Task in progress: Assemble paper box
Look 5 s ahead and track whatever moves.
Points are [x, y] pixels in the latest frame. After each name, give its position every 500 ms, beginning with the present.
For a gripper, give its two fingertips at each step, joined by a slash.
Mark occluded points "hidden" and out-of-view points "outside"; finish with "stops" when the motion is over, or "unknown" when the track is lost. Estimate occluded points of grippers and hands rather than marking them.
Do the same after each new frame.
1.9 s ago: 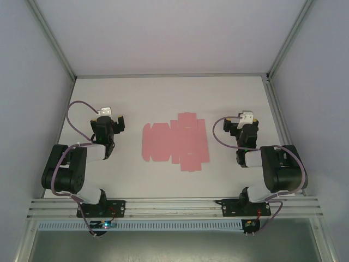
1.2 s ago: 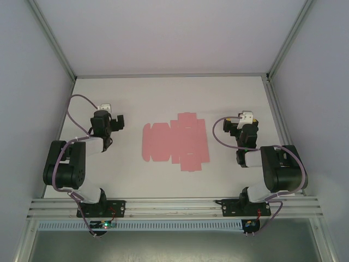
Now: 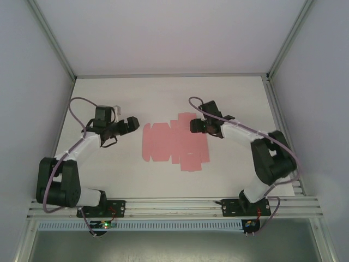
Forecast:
pink paper box blank: [176, 142] [176, 141] [176, 138] [176, 134] [175, 119] [173, 114] [171, 113] [168, 114] [162, 116] [158, 115] [162, 120]
robot's left gripper: [122, 128]/[137, 122] [138, 140]/[153, 135] [145, 143]/[153, 139] [151, 132]/[152, 132] [148, 122]/[148, 122] [139, 126]/[139, 126] [139, 125]/[139, 125] [139, 124]/[139, 124] [142, 122]/[142, 122] [139, 123]/[139, 122] [137, 127]/[141, 126]
robot's right gripper: [192, 124]/[205, 123] [194, 130]/[203, 131] [194, 129]/[202, 131] [192, 130]/[203, 132] [205, 125]/[215, 122] [208, 121]/[213, 117] [206, 108]/[208, 106] [199, 108]/[199, 108] [180, 111]/[180, 111] [179, 105]/[179, 105] [179, 104]/[179, 104]

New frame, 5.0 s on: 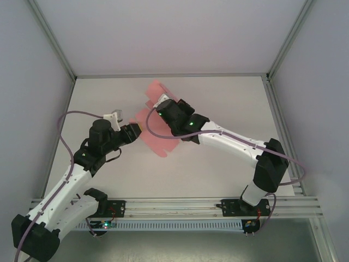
pink paper box blank: [162, 120] [177, 141] [177, 150] [175, 152] [177, 155] [179, 155] [174, 156] [170, 158] [169, 154] [167, 150] [164, 144]
robot's left gripper: [138, 127]/[141, 126] [116, 147]/[132, 141] [115, 133]/[134, 128] [129, 116]/[148, 118] [138, 117]/[154, 124] [146, 119]/[159, 129] [145, 117]/[156, 131] [158, 121]/[161, 127] [159, 126]/[159, 126] [162, 117]/[162, 118] [165, 112]/[165, 113]
robot's right gripper: [179, 104]/[179, 104] [180, 119]/[180, 119] [178, 125]/[178, 125] [177, 127]/[177, 127] [179, 128]/[179, 128] [180, 125]/[180, 125] [178, 127]/[178, 126] [177, 130]/[177, 130] [177, 128]/[177, 128] [176, 125]/[176, 125] [176, 121]/[176, 121]

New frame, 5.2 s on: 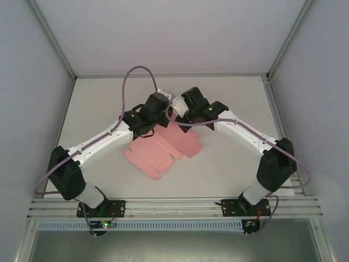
pink paper box blank: [162, 142] [161, 135] [163, 135] [162, 135] [162, 136] [162, 137] [166, 138] [170, 140] [174, 142] [174, 146] [174, 150]
robot's left gripper: [166, 110]/[166, 110] [169, 108]/[171, 109] [123, 108]/[145, 111] [127, 125]/[140, 125] [135, 123]/[142, 124] [144, 124]/[144, 124] [154, 133]/[154, 133] [164, 137]/[164, 137] [141, 125]/[156, 131] [110, 126]/[130, 122] [143, 120]/[151, 122]
robot's right gripper: [175, 119]/[175, 119] [176, 119]/[176, 119] [182, 114]/[182, 114] [180, 116]/[180, 116] [178, 116]/[178, 116] [179, 117]/[179, 117] [175, 120]/[175, 120] [177, 125]/[177, 124] [182, 119]/[182, 119] [176, 123]/[176, 123] [174, 125]/[174, 125]

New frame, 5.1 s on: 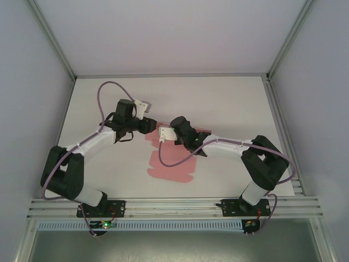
pink paper box blank: [174, 151] [174, 151] [173, 152] [174, 151] [172, 150] [172, 145] [171, 142] [171, 142] [172, 142] [173, 144] [174, 146]
robot's left gripper: [150, 120]/[157, 122] [161, 123]/[164, 125] [162, 125]/[162, 125] [162, 125]/[162, 125] [161, 125]/[161, 125] [154, 122]/[160, 125] [102, 115]/[122, 111] [106, 122]/[122, 115] [129, 118]/[137, 116] [148, 126]/[153, 127] [151, 131]/[155, 132]
robot's right gripper: [174, 125]/[174, 125] [175, 125]/[175, 125] [176, 126]/[176, 126] [188, 127]/[189, 125] [187, 128]/[187, 126] [185, 122]/[185, 122] [183, 119]/[183, 119] [181, 119]/[181, 118] [182, 122]/[182, 122] [182, 123]/[182, 123] [184, 125]/[184, 125]

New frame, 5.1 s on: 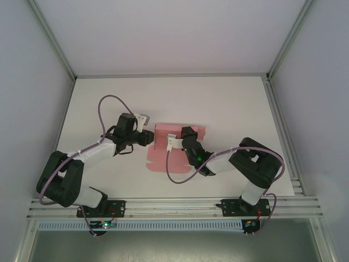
pink paper box blank: [174, 146] [175, 147] [176, 147] [176, 146] [176, 145] [177, 142] [178, 141] [178, 140] stops
robot's left gripper: [150, 133]/[155, 135] [152, 142]/[156, 144] [157, 137]/[162, 140] [156, 134]/[164, 138] [159, 130]/[167, 134] [166, 127]/[170, 130] [167, 124]/[168, 124] [164, 124]/[164, 124] [164, 124]/[166, 124] [164, 123]/[166, 124] [163, 122]/[164, 122]

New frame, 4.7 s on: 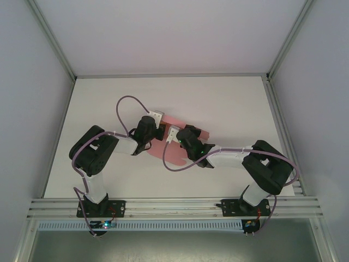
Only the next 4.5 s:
pink paper box blank: [176, 139] [176, 139] [174, 139] [170, 143] [170, 144] [171, 139] [169, 141] [167, 141] [168, 138] [169, 136]
robot's left gripper: [164, 123]/[165, 123] [163, 121]/[164, 121] [162, 122]/[163, 122] [154, 125]/[160, 125] [155, 128]/[158, 129] [157, 125]/[158, 125] [154, 123]/[155, 124] [154, 121]/[155, 121] [155, 123]/[156, 123] [157, 119]/[158, 119]
robot's right gripper: [185, 128]/[185, 128] [186, 127]/[186, 127] [187, 126]/[187, 126] [182, 127]/[182, 127] [181, 130]/[181, 130] [177, 132]/[184, 121] [205, 113]/[226, 98] [189, 129]/[202, 111] [180, 122]/[197, 108] [186, 111]/[207, 104]

